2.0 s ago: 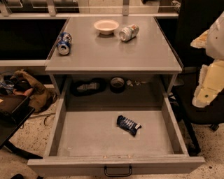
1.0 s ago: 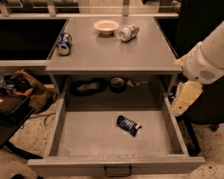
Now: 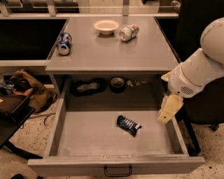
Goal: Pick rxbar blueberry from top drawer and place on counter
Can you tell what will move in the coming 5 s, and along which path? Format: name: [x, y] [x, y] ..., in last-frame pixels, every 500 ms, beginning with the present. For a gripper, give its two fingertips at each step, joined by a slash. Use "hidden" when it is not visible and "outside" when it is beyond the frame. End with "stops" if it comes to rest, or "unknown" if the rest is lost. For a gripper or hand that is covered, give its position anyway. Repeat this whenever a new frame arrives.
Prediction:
robot gripper: [161, 122]/[162, 77] [154, 125]/[157, 83] [150, 126]/[154, 86] [142, 129]/[146, 91] [135, 133]/[138, 96] [132, 136]/[135, 101] [131, 138]/[134, 105] [129, 139]/[134, 106] [127, 141]/[133, 108] [126, 142]/[132, 109] [124, 143]/[131, 111]

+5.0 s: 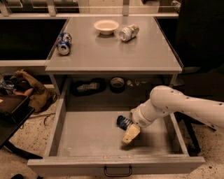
blue rxbar snack bar: [128, 126] [128, 126] [128, 124] [129, 121] [129, 118] [128, 104] [126, 97] [123, 81] [118, 59] [116, 53] [121, 55]
robot gripper: [124, 143]/[131, 111] [124, 137]/[130, 115] [124, 132]/[129, 115] [124, 127]/[128, 113] [125, 122]/[127, 111] [123, 108]/[125, 96] [122, 101]/[124, 89] [120, 86]/[122, 73] [114, 64]/[116, 51] [112, 57]/[113, 44] [118, 59]/[119, 47]

